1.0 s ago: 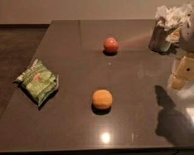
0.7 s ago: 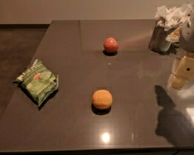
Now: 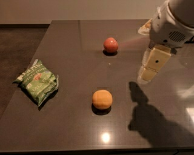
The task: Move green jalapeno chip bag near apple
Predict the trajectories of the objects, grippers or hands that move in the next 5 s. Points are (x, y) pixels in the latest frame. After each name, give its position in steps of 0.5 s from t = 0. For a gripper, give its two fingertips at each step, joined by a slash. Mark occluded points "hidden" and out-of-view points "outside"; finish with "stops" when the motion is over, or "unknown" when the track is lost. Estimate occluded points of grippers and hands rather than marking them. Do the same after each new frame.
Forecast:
green jalapeno chip bag: (38, 82) (38, 82) (38, 82) (38, 82) (38, 82) (38, 82) (38, 82) (42, 78) (45, 73) (56, 64) (71, 61)
robot gripper: (142, 83)/(142, 74) (107, 83)/(108, 74) (77, 87)/(80, 77) (56, 93)/(60, 81) (48, 96)/(53, 83) (46, 98)/(51, 84) (43, 101)/(48, 84) (48, 91)/(52, 81) (53, 82)/(55, 77) (67, 73)/(68, 68) (82, 68)/(83, 64)

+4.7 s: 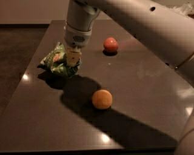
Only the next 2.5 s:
green jalapeno chip bag: (60, 61) (76, 61) (89, 59) (96, 58) (100, 58) (101, 58)
robot gripper: (71, 69)/(72, 65) (88, 67)/(88, 63) (102, 65)/(102, 61) (109, 64)/(109, 60) (113, 64)/(113, 60) (115, 64)/(114, 61)

